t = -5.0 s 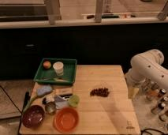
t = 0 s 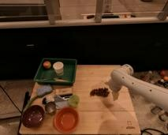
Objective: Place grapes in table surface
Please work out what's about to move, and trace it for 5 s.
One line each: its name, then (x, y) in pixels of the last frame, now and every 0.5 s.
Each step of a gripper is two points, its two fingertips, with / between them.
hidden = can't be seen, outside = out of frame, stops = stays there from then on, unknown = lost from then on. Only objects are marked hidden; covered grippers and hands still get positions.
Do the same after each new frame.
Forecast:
bunch of red grapes: (100, 92) (100, 93) (99, 93) (99, 94) (99, 94) (98, 94) (98, 95) (98, 95) (97, 96) stops
robot gripper: (105, 83)/(115, 101) (105, 84)/(113, 101) (104, 86)/(112, 100) (104, 87)/(111, 100) (103, 88)/(110, 100) (103, 89)/(109, 100) (102, 91)/(107, 100) (102, 92)/(106, 99) (102, 93)/(105, 99) (101, 94)/(104, 99) (101, 96)/(102, 99)

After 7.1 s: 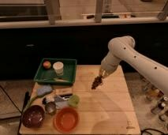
bunch of red grapes: (97, 82) (98, 85) (98, 89) (98, 95) (99, 100) (99, 103) (98, 103) (98, 103) (97, 103) (97, 103) (95, 103)
robot gripper: (100, 76)/(102, 78) (100, 80)/(102, 81) (99, 84)/(102, 85) (99, 89)/(102, 91) (99, 95)/(102, 96) (100, 98)/(102, 100) (101, 100)/(103, 102) (101, 101)/(103, 104) (100, 102)/(102, 106) (99, 101)/(104, 108) (96, 98)/(108, 110)

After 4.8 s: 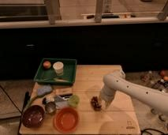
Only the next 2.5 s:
robot gripper: (97, 100)/(106, 109) (94, 95)/(111, 110) (94, 93)/(111, 108) (94, 90)/(112, 105) (94, 89)/(112, 103) (94, 88)/(112, 102)

